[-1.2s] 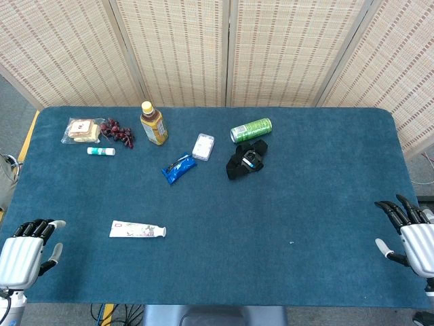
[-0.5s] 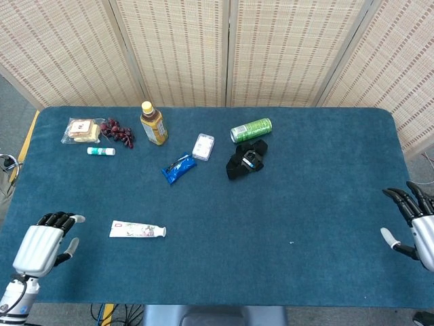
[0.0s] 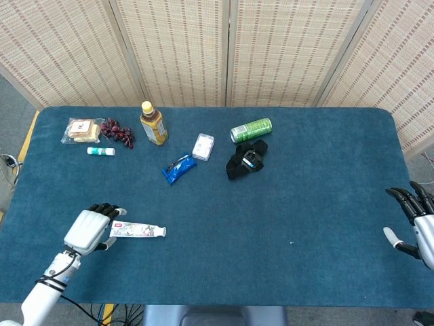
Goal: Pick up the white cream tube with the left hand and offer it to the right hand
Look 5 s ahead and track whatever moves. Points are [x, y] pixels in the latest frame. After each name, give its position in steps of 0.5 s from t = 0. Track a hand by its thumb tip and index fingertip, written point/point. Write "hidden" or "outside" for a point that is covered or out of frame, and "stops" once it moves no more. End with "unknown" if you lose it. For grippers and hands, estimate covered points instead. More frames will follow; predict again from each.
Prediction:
white cream tube: [137, 230] [137, 230] [137, 231] [137, 233] [137, 234] [136, 231] [138, 225] [150, 219] [164, 218] [174, 222] [181, 223]
left robot hand: [114, 238]/[125, 212] [129, 238]/[140, 214] [134, 243]/[144, 222] [136, 244]/[145, 225] [137, 243]/[144, 226] [137, 239]/[142, 225] [138, 231]/[142, 219] [149, 225]/[152, 213] [163, 224]/[167, 211] [175, 227]/[179, 215] [182, 228]/[186, 215]
right robot hand: [385, 229]/[387, 190] [388, 231]/[390, 193] [388, 233]/[390, 195] [387, 234]/[388, 196] [386, 235]/[387, 196] [385, 235]/[386, 196] [370, 233]/[367, 194] [328, 231]/[315, 199] [278, 235]/[257, 211] [248, 241]/[224, 223] [236, 241]/[213, 225]

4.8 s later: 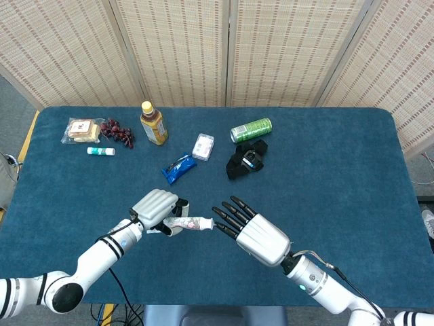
white cream tube: [180, 223] [183, 223] [184, 223] [184, 222] [183, 221] [183, 221] [183, 223] [181, 225] [176, 221] [167, 217] [162, 215]
left robot hand: [181, 228]/[185, 216] [185, 227]/[189, 215] [188, 227]/[191, 215] [186, 227]/[190, 214] [186, 226]/[189, 214] [186, 225]/[189, 214] [186, 228]/[189, 216] [185, 229]/[188, 217] [179, 225]/[182, 214] [167, 221]/[171, 209] [154, 216]/[163, 202]
right robot hand: [239, 241]/[215, 224] [233, 241]/[210, 225] [232, 239]/[209, 224] [235, 238]/[213, 222] [238, 236]/[216, 220] [239, 234]/[218, 218] [240, 234]/[220, 216] [243, 232]/[222, 213] [256, 227]/[236, 206] [285, 219]/[267, 197] [305, 216]/[288, 191]

